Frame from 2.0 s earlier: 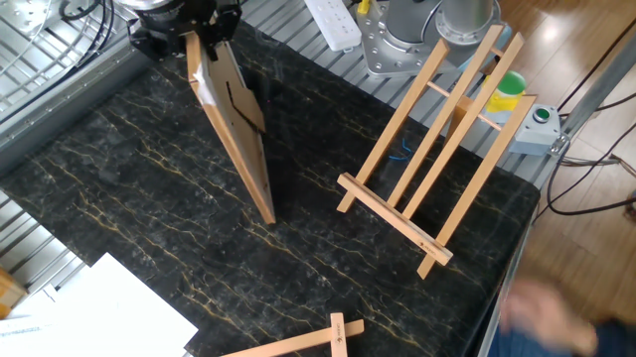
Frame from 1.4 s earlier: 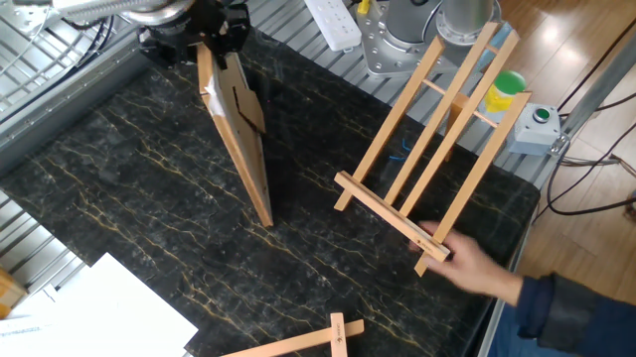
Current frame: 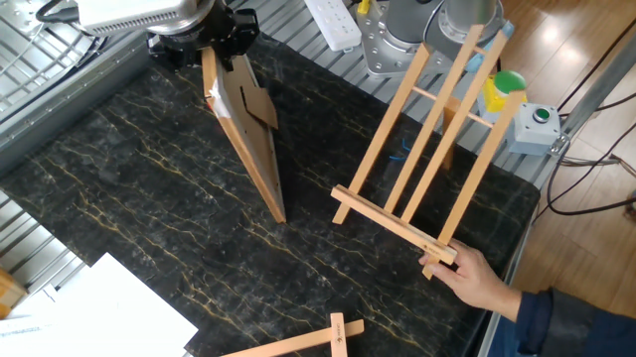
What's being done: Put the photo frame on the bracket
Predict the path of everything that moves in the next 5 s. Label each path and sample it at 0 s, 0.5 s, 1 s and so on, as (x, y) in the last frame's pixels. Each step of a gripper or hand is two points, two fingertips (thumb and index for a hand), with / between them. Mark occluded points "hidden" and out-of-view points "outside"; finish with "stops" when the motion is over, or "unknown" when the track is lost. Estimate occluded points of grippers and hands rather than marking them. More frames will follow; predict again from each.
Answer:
wooden photo frame: (241, 123) (241, 123) (242, 127) (238, 130) (236, 134) (234, 138) (229, 128) (225, 111) (210, 105) (187, 116) (182, 124)
wooden slatted easel: (431, 155) (443, 163) (443, 163) (443, 163) (443, 163) (443, 163) (443, 162) (442, 161) (436, 153) (431, 169) (411, 155)
hand on the right: (428, 267)/(420, 259) (431, 278)/(423, 271) (431, 278)/(423, 271) (431, 278)/(423, 271) (431, 278)/(423, 271) (431, 278)/(423, 271) (434, 275)/(424, 267) (437, 271)/(425, 262) (440, 264)/(425, 258) (445, 279)/(429, 274) (436, 258)/(421, 254)
gripper: (227, 61)/(226, 61) (227, 63)/(226, 63) (226, 70)/(225, 70) (225, 91)/(224, 91) (220, 101)/(219, 101) (217, 96)/(216, 96) (218, 80)/(216, 80) (219, 57)/(218, 57) (204, 54)/(202, 54) (182, 70)/(180, 70) (177, 76)/(175, 77)

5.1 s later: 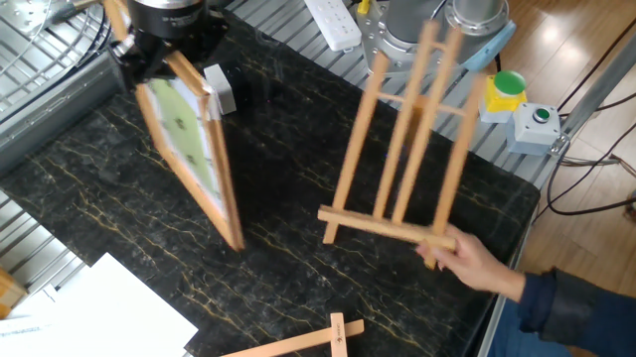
wooden photo frame: (182, 125) (201, 136) (195, 134) (187, 126) (175, 121) (163, 116) (157, 102) (164, 70) (174, 60) (171, 66) (171, 66)
wooden slatted easel: (406, 151) (377, 101) (330, 54) (283, 20) (273, 21) (263, 21) (256, 23) stops
hand on the right: (433, 252)/(418, 249) (400, 202)/(390, 200) (348, 156)/(348, 168) (299, 122)/(298, 130) (291, 127)/(291, 127) (283, 131)/(284, 123) (299, 153)/(298, 139) (373, 211)/(367, 199) (418, 243)/(412, 237) stops
gripper: (179, 78)/(178, 78) (202, 91)/(201, 91) (195, 87)/(194, 88) (188, 84)/(187, 85) (174, 95)/(173, 95) (168, 92)/(167, 92) (157, 44)/(156, 45) (167, 4)/(166, 5) outside outside/(175, 1) (168, 8)/(167, 9)

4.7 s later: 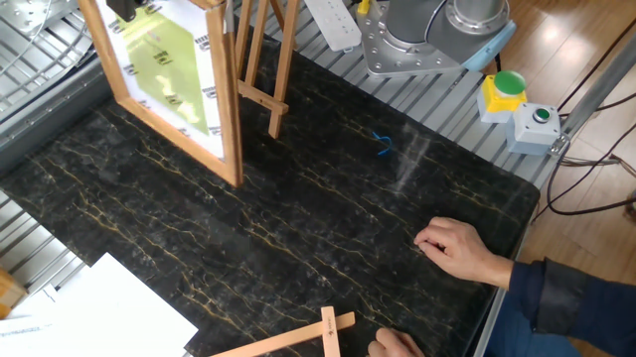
wooden photo frame: (166, 68) (174, 64) (182, 55) (190, 40) (197, 24) (197, 16) (193, 21) (204, 13) (226, 10) (251, 25) (270, 44)
wooden slatted easel: (256, 24) (256, 24) (256, 24) (256, 24) (256, 24) (256, 24) (260, 29) (273, 41) (286, 55) (291, 70) (293, 84)
hand on the right: (420, 245)/(414, 240) (420, 245)/(414, 240) (412, 238)/(406, 230) (390, 220)/(386, 205) (369, 202)/(365, 180) (307, 160)/(309, 131) (285, 142)/(281, 135) (288, 147)/(282, 144) (300, 163)/(294, 161) (307, 183)/(301, 177) (312, 203)/(305, 191)
gripper: (169, 1)/(168, 1) (172, 12)/(171, 13) outside outside outside outside outside outside outside outside outside

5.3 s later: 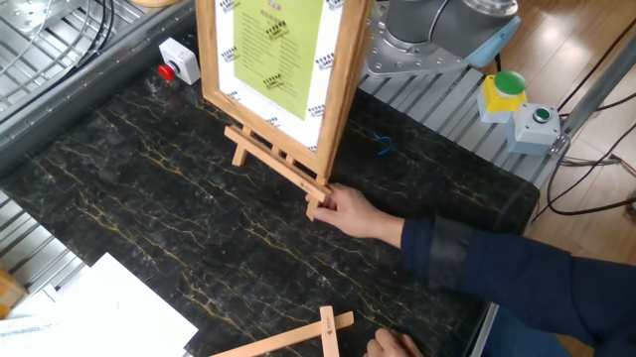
wooden photo frame: (276, 52) (284, 61) (286, 70) (288, 77) (287, 81) (276, 82) (274, 77) (277, 77) (278, 80) (276, 84) (274, 85)
wooden slatted easel: (295, 92) (297, 104) (297, 106) (295, 107) (287, 96) (286, 98) (292, 104) (291, 107) (282, 101) stops
hand on the right: (314, 212)/(307, 198) (317, 225)/(309, 211) (316, 227)/(309, 213) (312, 228)/(308, 213) (301, 216)/(300, 205) (302, 218)/(299, 206) (308, 225)/(303, 212) (309, 226)/(300, 214) (298, 219)/(288, 209) (299, 221)/(293, 210) (330, 238)/(325, 229)
gripper: outside outside outside (318, 0)/(317, 1) (323, 6)/(322, 6) (305, 8)/(304, 8) (302, 2)/(301, 3) (307, 3)/(306, 3) (309, 6)/(308, 7) (306, 12)/(305, 12) (301, 13)/(300, 14)

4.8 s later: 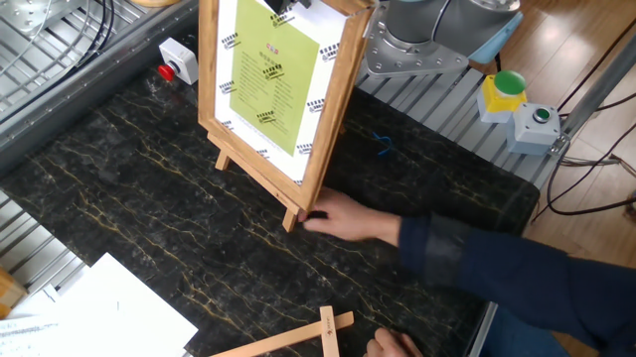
wooden photo frame: (273, 85) (274, 85) (275, 85) (278, 85) (282, 87) (283, 88) (287, 87) (291, 84) (293, 83) stops
hand on the right: (304, 224)/(300, 213) (369, 258)/(363, 253) (408, 278)/(401, 277) stops
gripper: (302, 13)/(301, 13) (301, 14)/(300, 15) (302, 15)/(300, 16) (310, 13)/(299, 17) (313, 13)/(300, 17) (317, 8)/(300, 14) outside/(309, 3) outside outside outside outside

